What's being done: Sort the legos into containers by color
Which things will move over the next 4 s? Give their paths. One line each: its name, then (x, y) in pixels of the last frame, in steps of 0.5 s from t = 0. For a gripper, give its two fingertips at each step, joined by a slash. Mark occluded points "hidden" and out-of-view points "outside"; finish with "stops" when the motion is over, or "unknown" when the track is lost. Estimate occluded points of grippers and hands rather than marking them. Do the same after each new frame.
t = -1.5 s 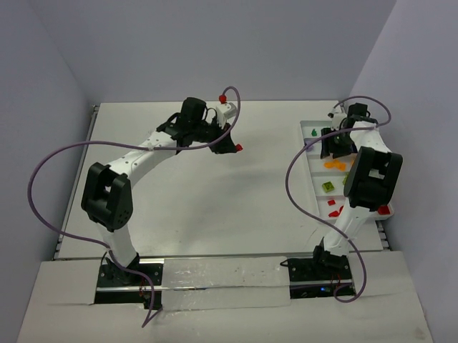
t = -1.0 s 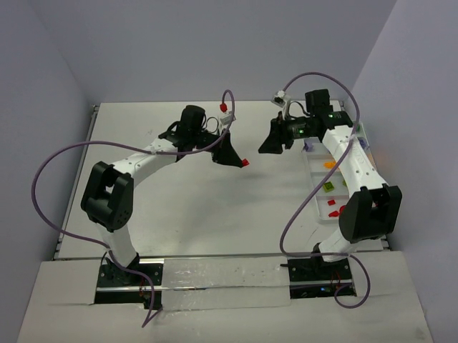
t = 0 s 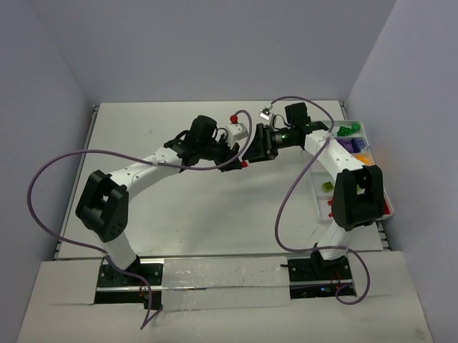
small red lego: (244, 164) (244, 164) (244, 164) hidden (309, 169) hidden hidden hidden hidden
robot's left gripper: (241, 165)/(242, 166) (241, 163)/(242, 164) (241, 163)/(242, 165) (230, 152)/(242, 165) (206, 145)/(221, 156) (202, 150)/(217, 160) (187, 148)/(203, 156) (179, 150)/(195, 156) (157, 144)/(173, 145)
robot's right gripper: (242, 158)/(248, 160) (242, 159)/(248, 161) (242, 162)/(244, 163) (255, 165)/(257, 166) (336, 179)/(339, 179) (368, 202)/(372, 201) (370, 198)/(374, 198) (370, 200)/(382, 197) (324, 169)/(347, 162)

